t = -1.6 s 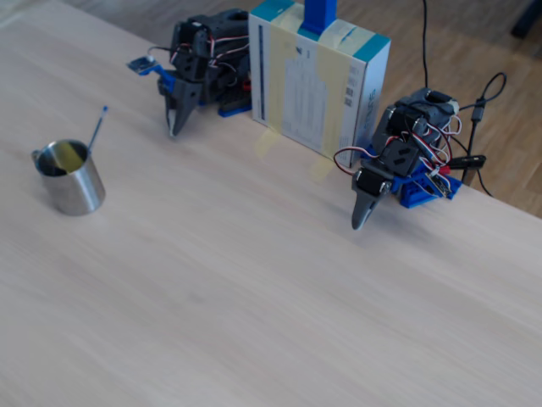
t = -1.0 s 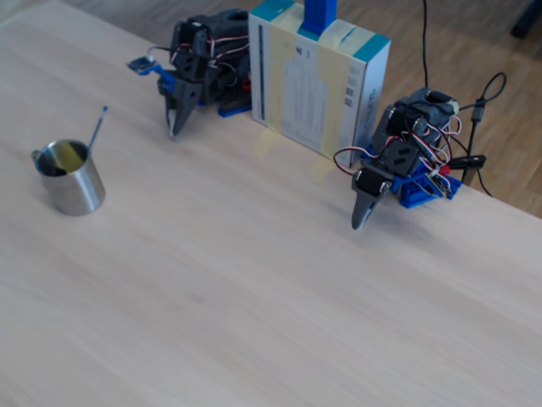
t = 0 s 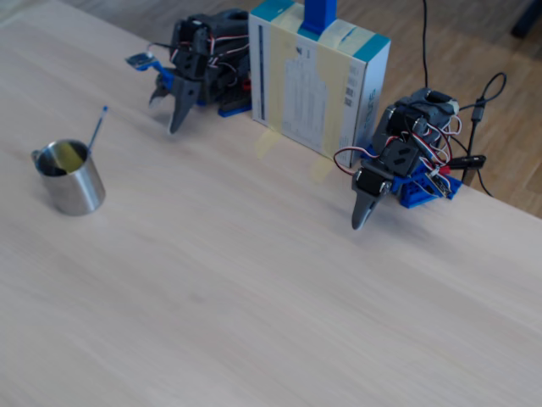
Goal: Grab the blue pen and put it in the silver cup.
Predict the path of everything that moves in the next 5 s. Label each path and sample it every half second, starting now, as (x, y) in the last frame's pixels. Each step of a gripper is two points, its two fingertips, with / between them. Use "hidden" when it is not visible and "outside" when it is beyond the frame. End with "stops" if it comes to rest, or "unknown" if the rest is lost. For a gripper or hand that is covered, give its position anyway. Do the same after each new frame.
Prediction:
gripper: (171, 134)/(139, 125) (170, 118)/(136, 111) (155, 106)/(120, 100) (139, 105)/(104, 96) (132, 110)/(98, 106) (133, 120)/(99, 123) (126, 123)/(92, 125) (112, 129)/(76, 129) (100, 135)/(63, 135) (105, 147)/(69, 150) (108, 151)/(74, 154)

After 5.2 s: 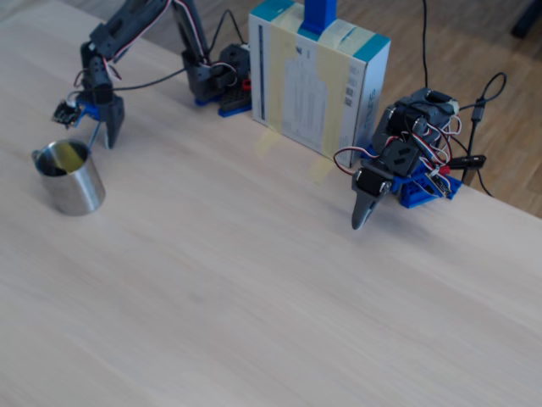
blue pen: (94, 138) (94, 138) (94, 138) (94, 138) (98, 137) (103, 135) (108, 134) (113, 130) (112, 121) (104, 109) (93, 92)
gripper: (106, 150)/(71, 152) (103, 150)/(68, 152) (103, 151)/(68, 152) (100, 152)/(82, 152) (98, 152)/(90, 152) (98, 152)/(95, 152) (97, 152)/(95, 152) (106, 145)/(104, 145) (101, 131)/(99, 131) (93, 118)/(90, 117) (84, 95)/(82, 94)

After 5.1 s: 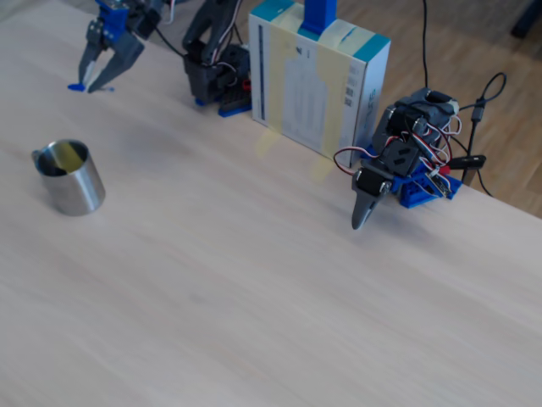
blue pen: (91, 88) (84, 69) (78, 50) (73, 41) (57, 55) (47, 75) (52, 115) (53, 139) (53, 145) (59, 156) (60, 158)
gripper: (82, 90)/(80, 88) (76, 65)/(74, 62) (67, 26)/(65, 24) (66, 11)/(65, 8) (51, 34)/(50, 31) (39, 59)/(37, 56) (42, 109)/(40, 107) (41, 127)/(40, 124) (40, 133)/(38, 130) (43, 143)/(42, 141) (45, 147)/(44, 145)

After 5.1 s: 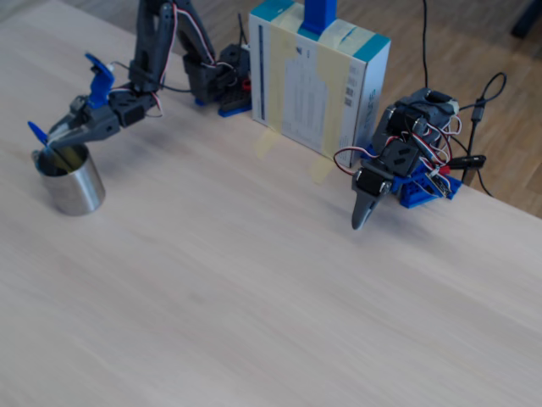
blue pen: (60, 158) (61, 161) (54, 163) stops
gripper: (45, 147)/(44, 145) (47, 150)/(45, 148) (49, 153)/(46, 149) (56, 158)/(32, 131) (63, 163)/(35, 138) (64, 142)/(39, 118) (82, 123)/(55, 101) (105, 114)/(78, 94) (124, 119)/(98, 101) (138, 135)/(112, 120) (157, 139)/(137, 131)

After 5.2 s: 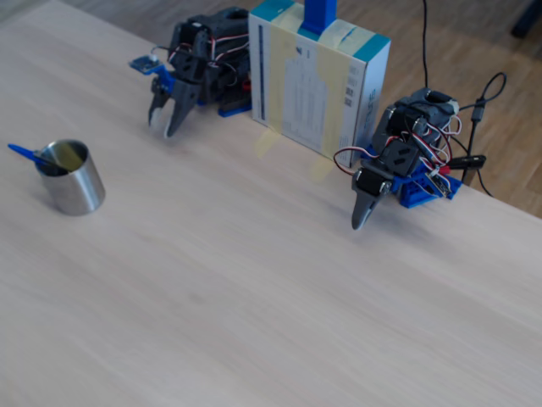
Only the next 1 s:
gripper: (164, 139)/(148, 134) (175, 137)/(171, 136) (172, 136)/(169, 135)

